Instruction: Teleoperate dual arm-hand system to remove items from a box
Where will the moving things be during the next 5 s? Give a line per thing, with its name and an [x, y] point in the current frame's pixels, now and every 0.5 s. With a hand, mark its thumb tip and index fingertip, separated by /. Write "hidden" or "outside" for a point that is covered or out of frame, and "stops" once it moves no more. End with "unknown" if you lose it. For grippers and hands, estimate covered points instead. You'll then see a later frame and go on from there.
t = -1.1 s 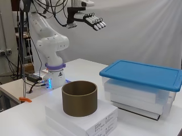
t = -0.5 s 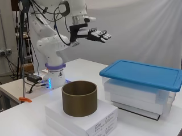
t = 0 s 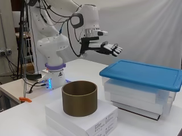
blue plastic lid: [144, 74] [149, 69] [154, 64] [158, 58] [157, 59] [111, 53] [90, 48] [96, 67] stops
five-fingered robot hand: [109, 53]/[122, 49] [115, 46]/[130, 43] [121, 39]/[138, 37] [127, 32]/[146, 31] [139, 37]/[149, 32] [104, 33]/[110, 29] [102, 12]/[115, 10] [111, 14]/[125, 10] [117, 33]/[131, 31] [122, 47]/[138, 46] [128, 47]/[147, 45]

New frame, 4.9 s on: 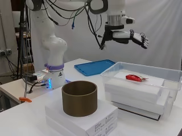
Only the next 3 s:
red snack packet: [136, 78] [136, 78] [129, 70] [123, 61] [116, 53] [91, 64] [79, 87]
five-fingered robot hand: [128, 42]/[148, 40] [130, 65]/[144, 65] [125, 60]/[138, 60] [120, 56]/[133, 56] [115, 51]/[128, 51] [91, 61]/[99, 62] [90, 65]/[102, 67]

